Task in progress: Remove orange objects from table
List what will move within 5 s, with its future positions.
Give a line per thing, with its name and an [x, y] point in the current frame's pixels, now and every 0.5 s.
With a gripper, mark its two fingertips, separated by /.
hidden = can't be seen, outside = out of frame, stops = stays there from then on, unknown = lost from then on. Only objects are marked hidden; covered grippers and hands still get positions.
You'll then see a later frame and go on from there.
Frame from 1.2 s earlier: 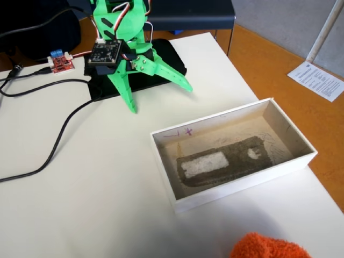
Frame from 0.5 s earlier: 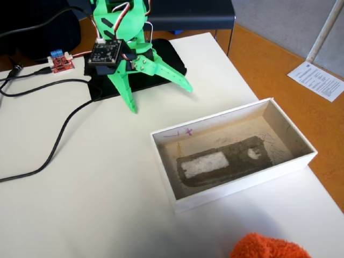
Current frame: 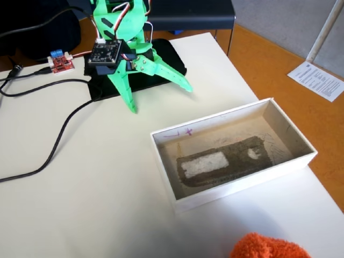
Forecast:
green gripper: [135, 113]/[192, 91] [135, 113]/[192, 91] [135, 113]/[192, 91] [135, 113]/[192, 91] [131, 116]/[188, 87] [115, 96]/[216, 47] [167, 187]/[286, 131] [209, 257]/[333, 200] outside outside outside

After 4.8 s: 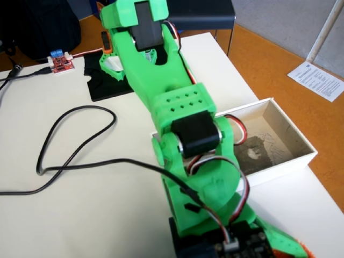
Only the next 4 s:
orange knitted plush toy: [274, 256] [281, 255] [310, 212] [327, 40] [328, 12] [310, 65] hidden hidden hidden

